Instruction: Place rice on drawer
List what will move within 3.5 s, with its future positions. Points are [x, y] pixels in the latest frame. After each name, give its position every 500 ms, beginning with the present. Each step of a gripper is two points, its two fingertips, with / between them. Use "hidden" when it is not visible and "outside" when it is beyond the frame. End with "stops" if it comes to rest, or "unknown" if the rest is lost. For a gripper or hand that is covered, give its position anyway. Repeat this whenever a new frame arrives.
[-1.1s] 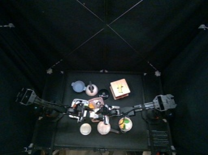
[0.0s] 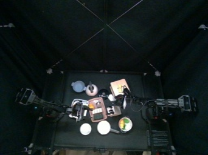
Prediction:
small white rice box: [111, 98] [122, 87] [124, 87] stops
robot's right gripper: [112, 102]/[113, 98] [121, 90]/[124, 88] [123, 89]/[126, 88] [122, 89]/[127, 87] [122, 88]/[126, 85] [121, 89]/[126, 86] [121, 91]/[125, 87] [122, 91]/[126, 88]

